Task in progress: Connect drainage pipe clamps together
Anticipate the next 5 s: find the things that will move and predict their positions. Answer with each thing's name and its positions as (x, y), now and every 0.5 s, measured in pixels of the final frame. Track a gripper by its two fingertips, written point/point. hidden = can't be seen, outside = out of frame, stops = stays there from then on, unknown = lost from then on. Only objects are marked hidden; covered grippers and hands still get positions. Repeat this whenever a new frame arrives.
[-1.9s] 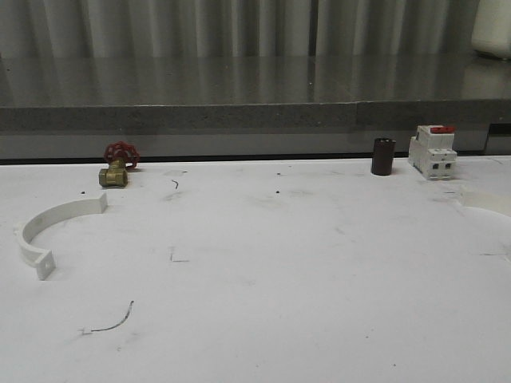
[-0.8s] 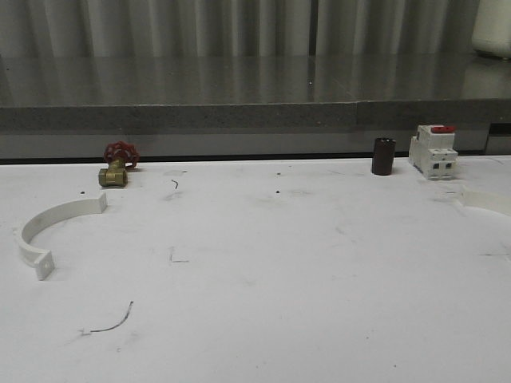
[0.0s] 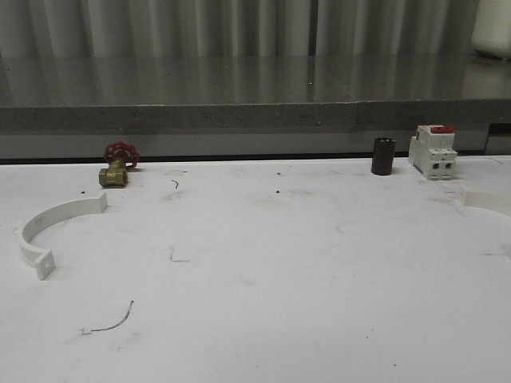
white half-ring pipe clamp: (56, 233) (56, 233) (56, 233) (56, 233) (56, 233) (55, 231) (59, 221) (159, 208) (241, 205) (255, 222) (255, 225)
robot's left gripper: outside outside outside outside/(12, 192) outside/(36, 235) (14, 229)/(30, 230) (19, 225)/(30, 226) (127, 175)/(138, 175) (226, 208)/(238, 207) (225, 226)/(237, 226) (223, 228)/(239, 227)

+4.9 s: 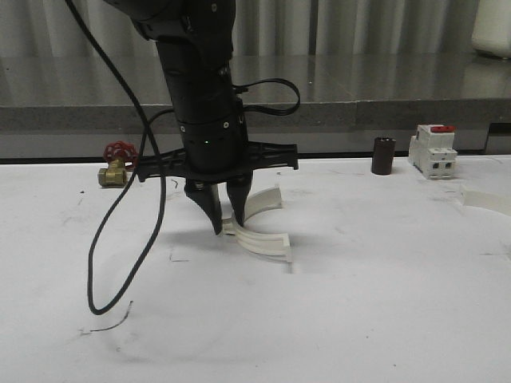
robot's left gripper: (224, 227)/(239, 227) (222, 210)/(244, 209) (204, 55)/(227, 56) outside outside outside stops

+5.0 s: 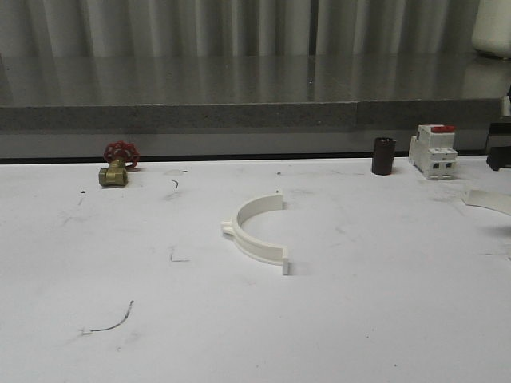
white half-ring pipe clamp: (509, 223) (463, 202) (360, 191) (335, 204) (326, 219) (321, 222) (317, 227) (315, 232) stops
robot's right gripper: outside (486, 210)/(509, 213) (374, 194)/(395, 197) (349, 203)/(370, 204) (339, 217)/(359, 218) (335, 221)/(355, 222) (331, 226)/(351, 227) (326, 231)/(347, 232) (319, 201)/(352, 204) (375, 49)/(409, 49) outside

